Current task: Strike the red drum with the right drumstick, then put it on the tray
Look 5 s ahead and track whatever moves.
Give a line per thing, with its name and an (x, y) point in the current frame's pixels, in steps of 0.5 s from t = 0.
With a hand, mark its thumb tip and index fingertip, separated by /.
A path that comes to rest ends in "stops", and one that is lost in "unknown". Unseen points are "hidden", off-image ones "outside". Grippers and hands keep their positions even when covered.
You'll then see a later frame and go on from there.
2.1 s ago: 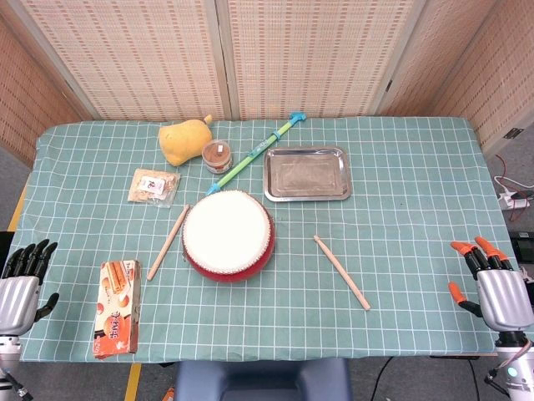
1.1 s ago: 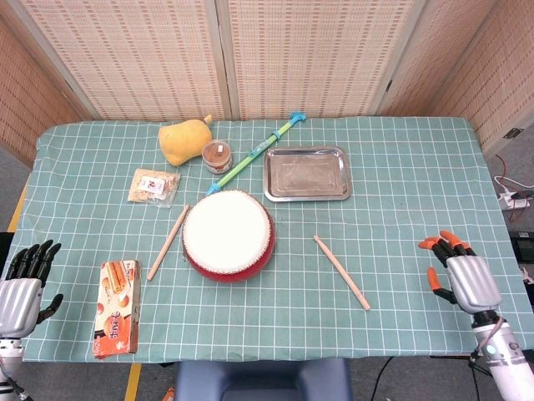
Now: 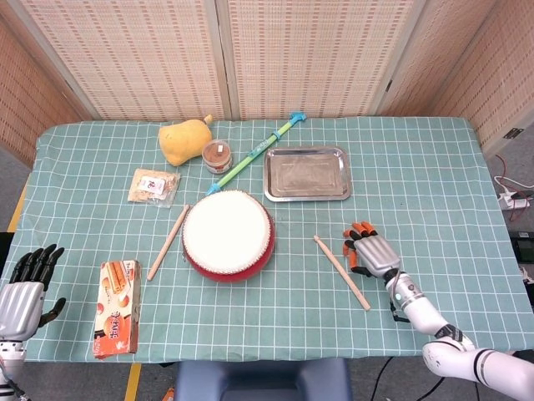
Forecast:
wooden drumstick: (342, 273) (339, 272) (323, 277) (322, 279) (322, 279) (330, 270) (330, 272) (330, 272) (331, 272) (331, 264) (334, 248)
left robot hand: (63, 299)/(63, 248) (63, 301)/(63, 250) (64, 302)/(64, 250) (63, 303)/(63, 252) (63, 304)/(63, 253) (64, 305)/(64, 254) (62, 306)/(62, 255) stops
right robot hand: (352, 252)/(345, 254) (336, 253)/(330, 254) (319, 268)/(311, 260) (323, 286)/(317, 252) (330, 288)/(325, 252) (344, 267)/(343, 232) (318, 282)/(316, 264) (319, 282)/(312, 269) (320, 280)/(314, 271) (319, 270)/(317, 262) (327, 250)/(323, 236)

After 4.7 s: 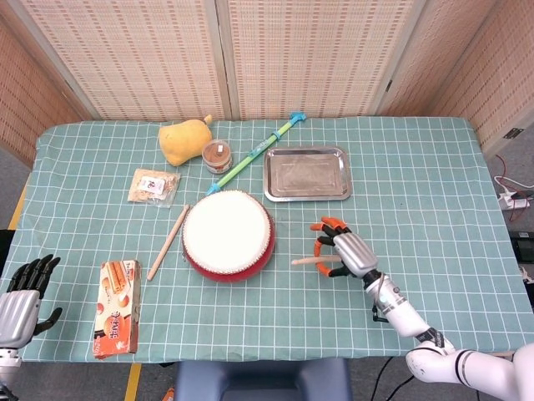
wooden drumstick: (330, 259) (337, 241) (336, 232) (340, 234) (343, 240) (331, 246) (322, 256) (326, 261) (335, 248) (323, 230) (297, 219)
left robot hand: (60, 309)/(59, 258) (62, 309)/(62, 258) (64, 310)/(64, 258) (65, 311)/(67, 260) stops
right robot hand: (318, 264)/(317, 255) (334, 240)/(326, 223) (339, 228)/(327, 208) (332, 235)/(318, 217) (324, 248)/(309, 234) (314, 264)/(301, 251) (307, 277)/(310, 266) (305, 280)/(327, 272) (311, 268)/(338, 261) (301, 245)/(327, 241) (287, 229)/(303, 229)

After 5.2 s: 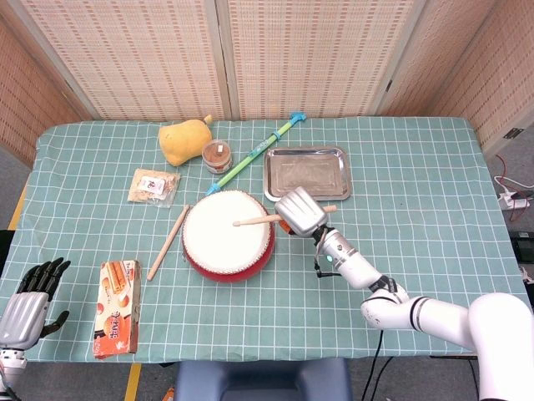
wooden drumstick: (285, 216) (279, 213) (275, 210) (280, 212) (280, 209) (283, 215) (284, 214) (284, 210) (280, 203) (284, 206) (282, 211)
right robot hand: (281, 224)/(292, 227) (274, 217)/(284, 222) (271, 215)/(282, 222) (275, 217)/(285, 222) (276, 214)/(286, 220) (278, 220)/(288, 225) (279, 219)/(289, 224) (279, 215)/(289, 220) (276, 208)/(286, 215) (279, 212)/(290, 218) (278, 215)/(288, 221)

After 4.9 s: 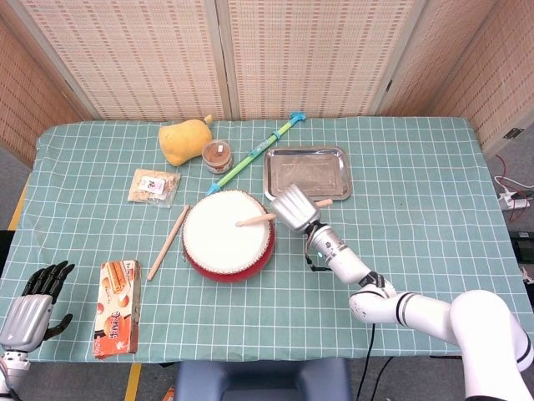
wooden drumstick: (284, 213) (278, 203) (283, 209) (304, 193) (313, 182) (310, 177) (309, 177) (288, 168) (284, 169) (288, 182) (290, 185)
left robot hand: (71, 316)/(73, 265) (73, 315)/(76, 265) (71, 316)/(75, 265) (70, 316)/(74, 265) (68, 317)/(72, 266) (65, 319)/(69, 267) (66, 319)/(69, 267) (66, 317)/(69, 265) (69, 308)/(72, 257) (74, 299)/(77, 247) (72, 293)/(73, 242)
right robot hand: (279, 217)/(290, 222) (273, 207)/(284, 215) (278, 213)/(289, 220) (298, 196)/(307, 202) (308, 185)/(315, 190) (304, 181)/(309, 183) (306, 185)/(303, 160) (309, 183)/(301, 140) (333, 179)/(326, 141) (378, 215)/(376, 173) (412, 264)/(421, 211)

